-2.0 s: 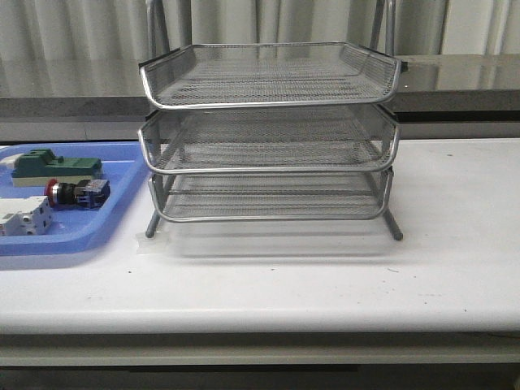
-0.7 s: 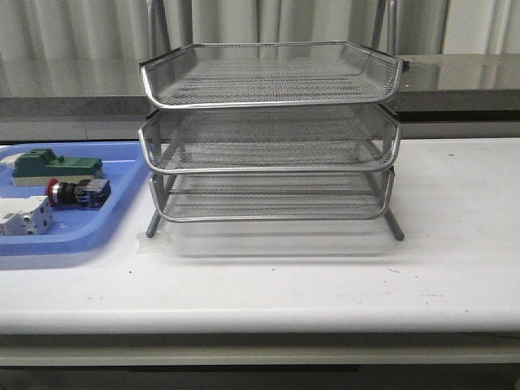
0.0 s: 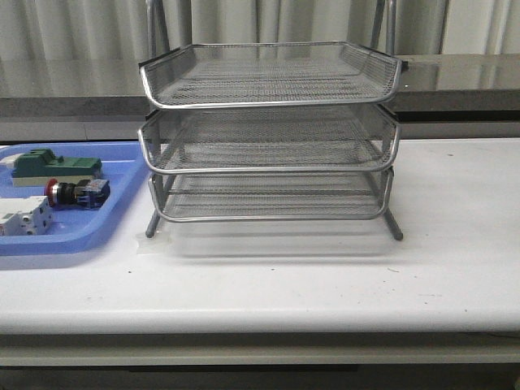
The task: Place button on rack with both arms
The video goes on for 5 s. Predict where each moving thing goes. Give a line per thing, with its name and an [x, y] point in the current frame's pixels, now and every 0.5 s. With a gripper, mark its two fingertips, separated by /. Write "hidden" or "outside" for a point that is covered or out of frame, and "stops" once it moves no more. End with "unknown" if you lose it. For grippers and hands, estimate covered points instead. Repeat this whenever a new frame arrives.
silver wire mesh tray: [269, 139] [269, 139] [269, 139] [269, 139] [268, 142] [269, 152] [271, 165] [272, 170] stops
robot's right gripper: outside [484, 110]/[518, 138] [390, 125]/[424, 155] [355, 147]/[385, 171] [358, 164]/[370, 174] [386, 207]/[399, 219] [399, 221]/[420, 238] [416, 148]/[467, 177] outside outside outside

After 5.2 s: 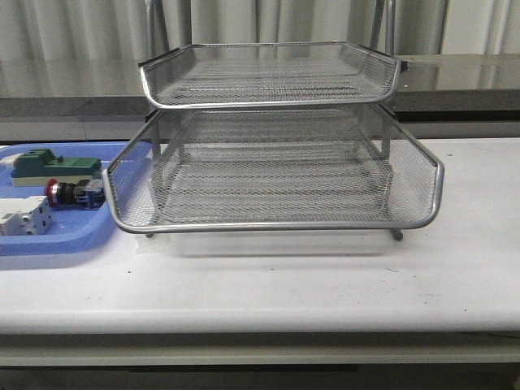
robot's left gripper: outside outside outside outside outside outside outside [41, 115]/[60, 129] [74, 157]/[84, 175] [82, 185]/[91, 204] [84, 203]/[92, 220]

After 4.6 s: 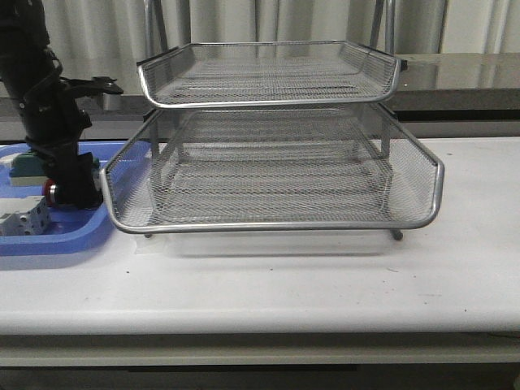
red push button switch: [77, 193] [78, 191] [60, 124] [37, 41] [86, 4] [187, 64] [255, 160] [258, 171] stops
robot's left gripper: [82, 192]/[91, 211] [86, 202]/[92, 216] [90, 144]/[97, 153] [49, 44]/[60, 53] outside [229, 83]/[238, 93] [269, 173]/[280, 189] [267, 167]/[285, 194] [210, 53]/[236, 66] outside outside

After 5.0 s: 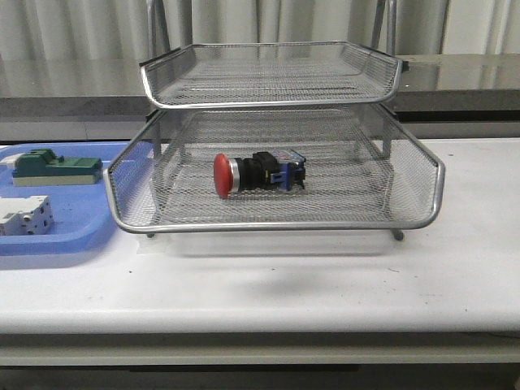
red push button switch: [259, 173] [259, 173] [259, 173] [259, 173] [259, 173] [259, 170] [257, 164] [258, 150] [260, 135] stops
silver wire mesh tray: [272, 170] [272, 170] [272, 170] [272, 170] [272, 170] [272, 167] [270, 162] [270, 151] [270, 138] stops
robot's right gripper: outside outside outside outside outside [390, 214]/[390, 214] [338, 285]/[338, 285] [296, 243]/[296, 243] [300, 217]/[300, 216] [384, 113]/[385, 113] outside

